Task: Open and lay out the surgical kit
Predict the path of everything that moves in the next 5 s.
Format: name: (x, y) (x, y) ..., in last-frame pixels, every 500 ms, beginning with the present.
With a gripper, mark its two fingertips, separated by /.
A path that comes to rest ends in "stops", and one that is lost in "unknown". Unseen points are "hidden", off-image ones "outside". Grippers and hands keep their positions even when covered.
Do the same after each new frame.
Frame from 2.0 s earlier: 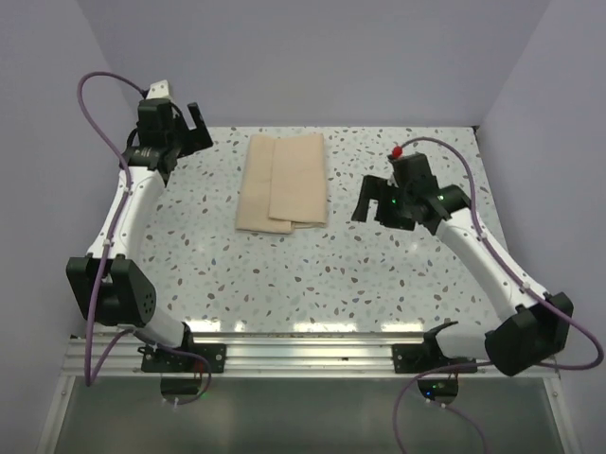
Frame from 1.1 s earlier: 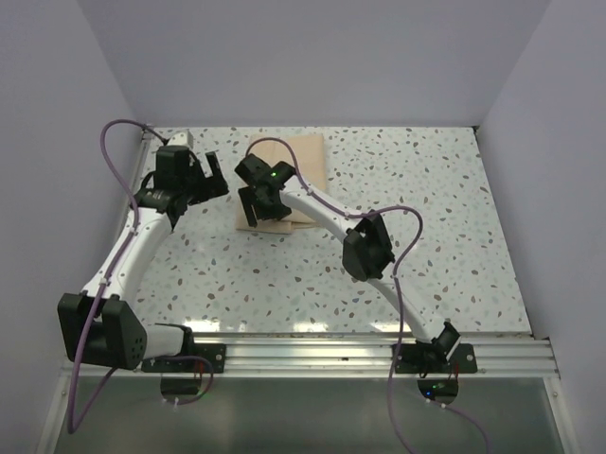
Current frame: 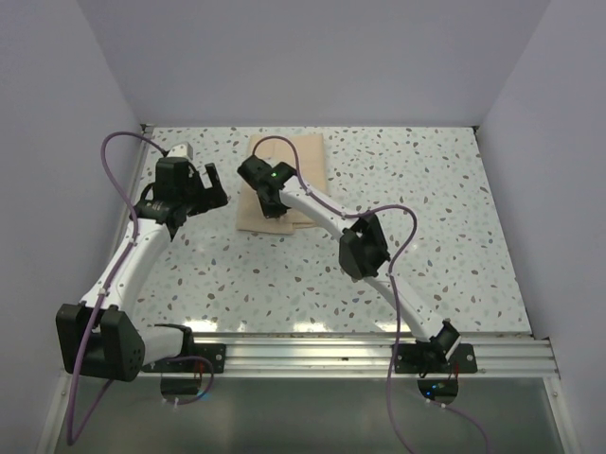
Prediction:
beige cloth wrap: (283, 184) (295, 184) (313, 186) (317, 186) (311, 186) (292, 185) (281, 184) stops
robot's left gripper: (194, 205)/(225, 196) (214, 181)/(246, 177) (276, 193)/(305, 201) (280, 214)/(297, 220) (287, 205)/(287, 205) (161, 204)/(192, 192) (162, 216)/(192, 204) (131, 203)/(162, 183) (133, 212)/(163, 192) (132, 220)/(163, 200) (134, 224)/(165, 205)
robot's right gripper: (278, 215)/(278, 215) (358, 167)/(358, 167) (385, 204)/(414, 206) (400, 192)/(430, 196) (398, 177)/(428, 182) (372, 162)/(400, 169) (355, 150)/(380, 158) (358, 143)/(378, 153) (355, 147)/(370, 155) (360, 155)/(361, 156) (364, 159)/(364, 159)

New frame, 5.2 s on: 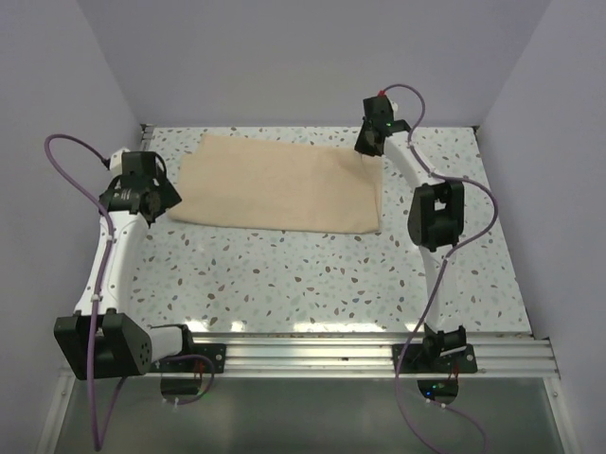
beige cloth wrap: (279, 185) (276, 204) (276, 226) (279, 240) stops
steel scissors: hidden (255, 185) (255, 187) (255, 189) (255, 189) (255, 189) (255, 189) (254, 189) (249, 199) (235, 262) (229, 283)
robot's left gripper: (135, 222)/(166, 202) (135, 204)/(167, 183) (133, 210)/(165, 187) (187, 210)/(215, 198) (242, 173)/(255, 172) (258, 174)/(269, 174) (257, 178)/(267, 178) (259, 170)/(260, 170) (250, 191)/(252, 191) (238, 248)/(240, 248) (242, 204)/(260, 204)
robot's right gripper: (361, 151)/(361, 151) (334, 238)/(334, 238) (375, 297)/(409, 297) (363, 277)/(399, 273) (331, 250)/(363, 245) (327, 245)/(358, 240) (330, 242)/(360, 236) (331, 243)/(361, 236) (329, 243)/(361, 236) (310, 216)/(340, 209) (315, 219)/(346, 214)

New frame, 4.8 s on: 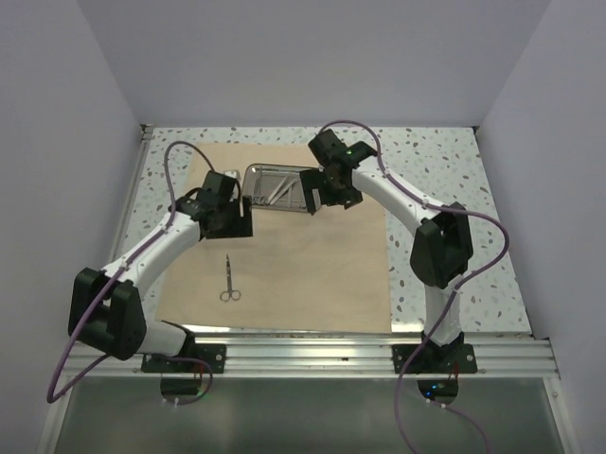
steel tweezers: (276, 190) (276, 190) (276, 190) (275, 190) (266, 186) (265, 249) (264, 277) stops
steel scalpel handle: (309, 189) (309, 189) (309, 189) (309, 189) (309, 189) (309, 189) (309, 189) (309, 189) (309, 189) (310, 188) (319, 177)
robot's left gripper: (227, 234)/(252, 233) (266, 174)/(279, 175) (276, 177)/(287, 178) (281, 178)/(281, 178) (270, 166)/(270, 166) (267, 252)/(267, 252) (247, 252)/(279, 247) (242, 242)/(274, 238) (229, 236)/(259, 231) (229, 236)/(259, 232) (232, 228)/(260, 225)
robot's right gripper: (313, 213)/(344, 207) (325, 227)/(357, 222) (334, 224)/(366, 221) (334, 222)/(366, 219) (316, 198)/(347, 196) (303, 178)/(322, 179) (305, 171)/(318, 173) (311, 170)/(318, 171) (311, 176)/(313, 176) (313, 177)/(313, 177) (322, 160)/(322, 160)

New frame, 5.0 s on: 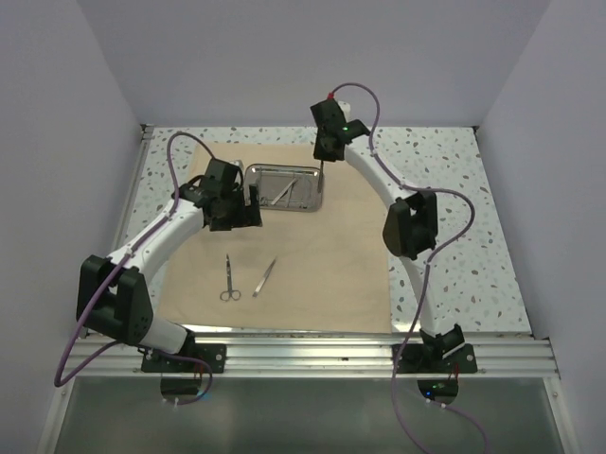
steel scalpel handle: (320, 176) (359, 255) (352, 287) stops
steel tweezers: (283, 191) (283, 191) (283, 191) (283, 191) (280, 193) (276, 192) (268, 207) (267, 250) (281, 286) stops
robot's left gripper: (232, 227)/(261, 224) (249, 199)/(277, 196) (268, 188)/(283, 189) (268, 193)/(282, 196) (273, 188)/(284, 191) (280, 187)/(280, 187) (269, 173)/(269, 173) (268, 258)/(268, 258) (264, 279)/(290, 279) (264, 201)/(291, 198) (260, 169)/(278, 169)
robot's right gripper: (323, 158)/(323, 158) (356, 235)/(357, 235) (339, 265)/(366, 265) (342, 263)/(369, 262) (342, 262)/(369, 258) (341, 260)/(367, 256) (331, 243)/(360, 239) (320, 210)/(351, 207) (334, 214)/(364, 213) (338, 213)/(369, 212) (345, 216)/(376, 216)

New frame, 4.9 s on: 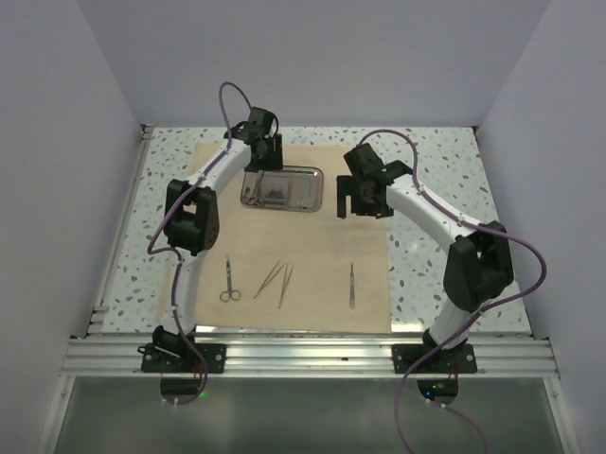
ring-handled steel forceps: (257, 190) (257, 190) (257, 190) (256, 187) (254, 180) (254, 186) (255, 189) (255, 189) (254, 190) (250, 193) (231, 227)
robot's left gripper: (259, 170)/(278, 169) (256, 170)/(269, 170) (259, 177)/(261, 177) (258, 172)/(258, 172) (256, 162)/(256, 162) (258, 169)/(261, 169) (255, 176)/(261, 176) (250, 176)/(257, 176) (253, 175)/(257, 175) (255, 175)/(255, 175) (233, 204)/(233, 204)
robot's right gripper: (345, 216)/(376, 216) (345, 216)/(376, 216) (346, 217)/(376, 217) (346, 217)/(376, 216) (347, 223)/(377, 222) (349, 227)/(380, 226) (349, 227)/(380, 226) (347, 227)/(378, 226) (347, 223)/(377, 222) (345, 223)/(375, 222) (328, 204)/(356, 205)

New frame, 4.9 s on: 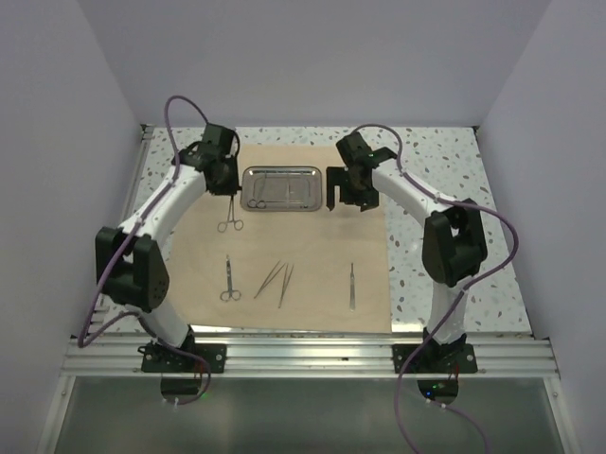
ring-handled steel forceps: (231, 215) (229, 283) (230, 300) stops
slim steel tweezers: (288, 191) (288, 191) (288, 191) (288, 191) (287, 193) (297, 197) (296, 269) (293, 276) stops
robot's left gripper: (234, 193)/(234, 193) (226, 274)/(238, 273) (226, 251)/(253, 247) (224, 245)/(251, 242) (224, 244)/(249, 243) (233, 216)/(253, 215) (247, 178)/(273, 178) (257, 185)/(275, 186) (261, 175)/(275, 176) (264, 177)/(264, 177) (263, 171)/(263, 171)
robot's right gripper: (332, 208)/(360, 209) (293, 171)/(319, 175) (270, 187)/(292, 189) (283, 182)/(291, 182) (286, 183)/(286, 183) (297, 185)/(297, 185) (299, 260)/(299, 260) (282, 241)/(307, 248) (322, 225)/(347, 233) (328, 222)/(352, 231) (334, 217)/(358, 226)

